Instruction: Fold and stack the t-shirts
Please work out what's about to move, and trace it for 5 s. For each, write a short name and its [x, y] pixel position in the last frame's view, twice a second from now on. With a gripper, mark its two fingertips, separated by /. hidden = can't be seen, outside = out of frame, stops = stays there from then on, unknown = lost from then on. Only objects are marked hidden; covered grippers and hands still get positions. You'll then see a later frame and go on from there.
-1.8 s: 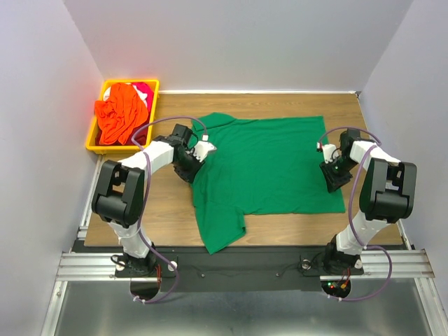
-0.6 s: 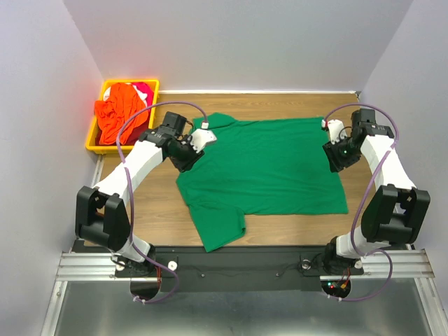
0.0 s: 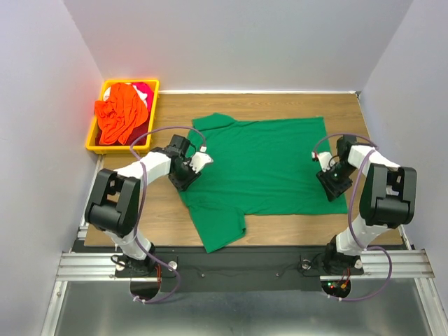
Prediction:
green t-shirt: [259, 172] [251, 177] stops
robot's left gripper: [182, 185]/[185, 190] [180, 168]/[185, 176] [177, 109]/[186, 113] [178, 118]/[187, 120] [177, 120]/[188, 122] [182, 125]/[191, 126] [182, 128]/[189, 128] [184, 130]/[185, 130] [185, 130]/[185, 130] [184, 130]/[186, 130] [184, 130]/[188, 130]
robot's right gripper: [330, 200]/[336, 196] [328, 162]/[338, 156] [316, 115]/[326, 114] [311, 114]/[321, 114] [312, 115]/[315, 115] [313, 116]/[313, 116] [313, 116]/[313, 116] [312, 116]/[312, 116] [304, 116]/[311, 116] [308, 120]/[313, 120] [312, 120]/[312, 120]

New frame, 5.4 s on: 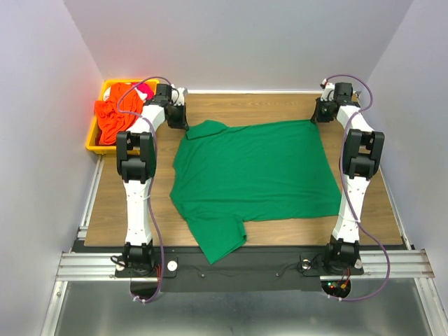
robot's left gripper: [188, 128]/[188, 128] [187, 114]/[187, 114] [186, 111]/[186, 111] [186, 121]/[186, 121] [189, 143]/[189, 143] [192, 164]/[192, 164] [191, 167]/[191, 167] [193, 172]/[199, 178] [212, 145]/[218, 151] [218, 152]/[224, 157] [219, 152]/[226, 158]
robot's right gripper: [312, 120]/[312, 120] [314, 116]/[314, 116] [318, 107]/[318, 107] [320, 112]/[320, 112] [323, 120]/[323, 120] [322, 132]/[322, 132] [322, 141]/[322, 141] [320, 145]/[330, 142] [323, 130]/[327, 129] [320, 138]/[324, 137] [320, 138]/[323, 138]

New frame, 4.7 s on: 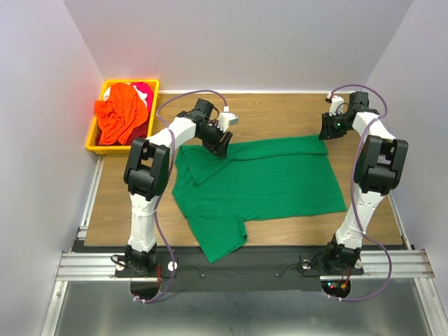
green t-shirt: [253, 186] [253, 186] [253, 186] [253, 186] [253, 186] [251, 182] [254, 164] stops
robot's left gripper: [219, 150]/[226, 157] [220, 155]/[225, 160] [226, 167]/[227, 168] [229, 175]/[233, 182] [200, 150]/[205, 154] [187, 152]/[191, 154] [183, 128]/[191, 132] [178, 148]/[185, 157] [187, 180]/[191, 190] stops
robot's right gripper: [320, 138]/[323, 137] [320, 138]/[324, 138] [320, 139]/[324, 138] [321, 139]/[324, 138] [318, 141]/[321, 140] [319, 145]/[322, 144] [313, 133]/[324, 131] [326, 159]/[333, 153] [327, 194]/[333, 188] stops

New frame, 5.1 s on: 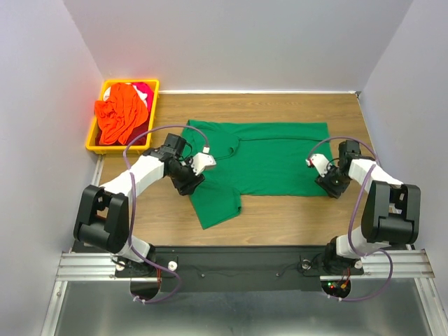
green t-shirt: [254, 164] [254, 164] [253, 165] [255, 162] [257, 154] [255, 154] [255, 154] [256, 155] [257, 158] stops
robot's left gripper: [188, 183]/[193, 193] [194, 190]/[198, 200] [193, 198]/[193, 198] [190, 187]/[190, 187] [192, 157]/[192, 157] [187, 154]/[190, 157] [176, 164]/[181, 169] [182, 180]/[183, 180] [179, 186]/[180, 187] [188, 173]/[192, 178] [196, 184]/[200, 189]
robot's right gripper: [330, 195]/[335, 188] [332, 192]/[332, 192] [334, 191]/[334, 191] [341, 178]/[341, 178] [336, 156]/[336, 156] [330, 156]/[335, 151] [336, 163]/[345, 160] [333, 168]/[334, 168] [337, 178]/[340, 178] [339, 160]/[344, 159] [324, 163]/[329, 161]

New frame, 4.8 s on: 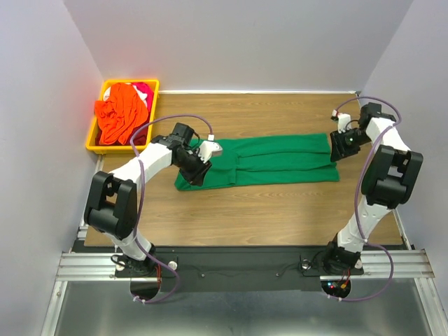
robot's left gripper: [198, 179]/[202, 184] [196, 187]/[200, 192] [189, 187]/[193, 192] [191, 190]/[195, 194] [195, 191]/[195, 191] [193, 184]/[195, 186] [195, 185]/[195, 185] [195, 154]/[195, 154] [197, 149]/[197, 149] [189, 142]/[192, 142] [197, 155]/[200, 157]
robot's right gripper: [331, 161]/[337, 159] [297, 164]/[302, 161] [244, 174]/[250, 172] [233, 181]/[239, 180] [232, 183]/[233, 183] [232, 183]/[232, 183] [230, 178]/[230, 178] [229, 153]/[229, 153] [230, 150]/[230, 150] [246, 141]/[251, 141] [254, 137]/[260, 137]

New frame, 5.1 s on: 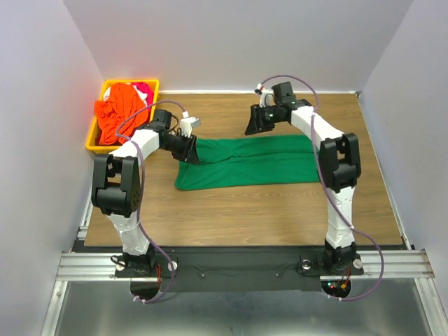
green t-shirt: [256, 161] [256, 161] [256, 161] [256, 161] [256, 161] [256, 161] [256, 165] [233, 179] [235, 180] [237, 181] [239, 181]
robot's left gripper: [196, 161]/[200, 163] [193, 171]/[197, 172] [193, 171]/[195, 172] [191, 172]/[193, 172] [194, 171]/[197, 173] [198, 173]/[199, 174] [199, 131]/[199, 131] [204, 129]/[209, 131] [209, 148]/[213, 150] [229, 147]/[233, 150] [221, 141]/[225, 143]
robot's right gripper: [245, 134]/[251, 133] [220, 148]/[226, 146] [224, 147]/[224, 147] [234, 146]/[234, 146] [248, 139]/[256, 136] [287, 155]/[291, 154] [272, 188]/[275, 186] [261, 166]/[264, 164] [257, 183]/[259, 183] [257, 178]/[260, 178] [261, 140]/[264, 139]

